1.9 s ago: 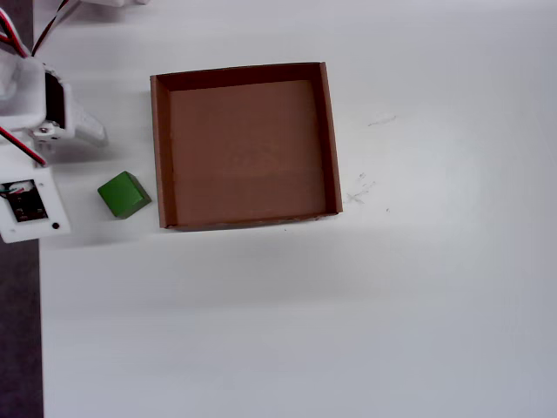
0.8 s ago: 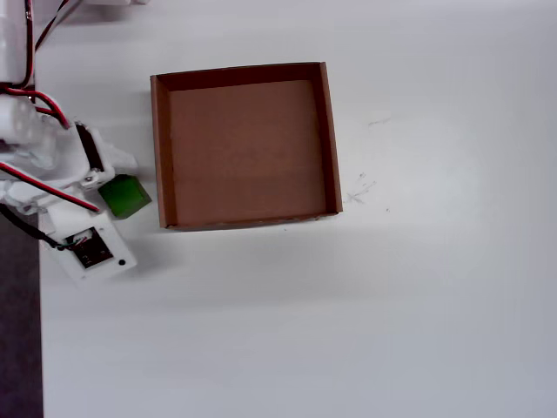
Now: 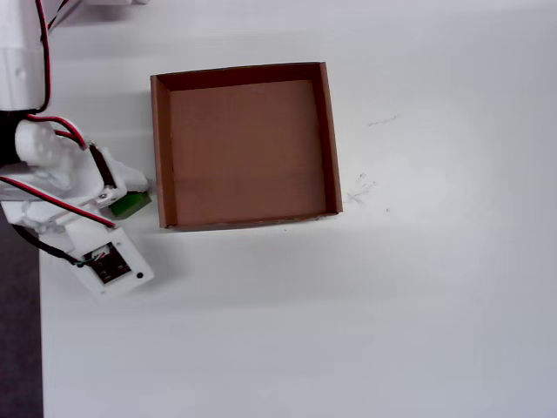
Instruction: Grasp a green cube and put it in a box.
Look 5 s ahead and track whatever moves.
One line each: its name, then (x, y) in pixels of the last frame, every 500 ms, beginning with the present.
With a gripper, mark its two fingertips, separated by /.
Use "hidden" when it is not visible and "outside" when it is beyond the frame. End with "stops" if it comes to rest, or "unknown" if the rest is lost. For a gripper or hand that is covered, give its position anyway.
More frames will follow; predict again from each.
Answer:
green cube: (124, 195) (124, 195) (125, 196) (125, 195) (144, 178) (168, 157) (192, 137) (199, 132) (201, 131) stops
white robot gripper: (148, 186)/(102, 212) (154, 181)/(109, 210) (153, 186)/(111, 210) (149, 186)/(111, 209) (165, 168)/(130, 192) (187, 147)/(154, 170) (208, 125)/(178, 149) (215, 120)/(185, 144) (218, 119)/(187, 144) (221, 119)/(190, 144) (226, 116)/(190, 144)

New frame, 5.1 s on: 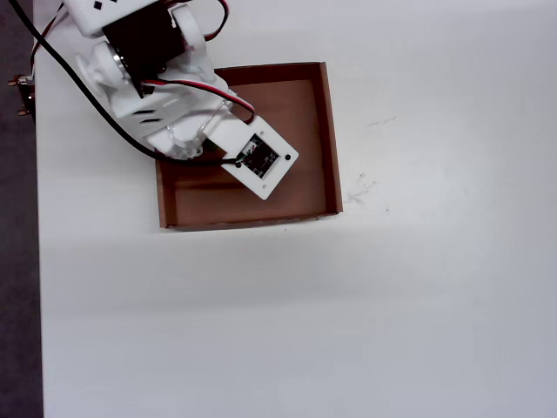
white robot gripper: (227, 115)/(190, 145) (225, 113)/(187, 144) (173, 122)/(123, 141) (117, 71)/(66, 64) (121, 84)/(77, 77) stops

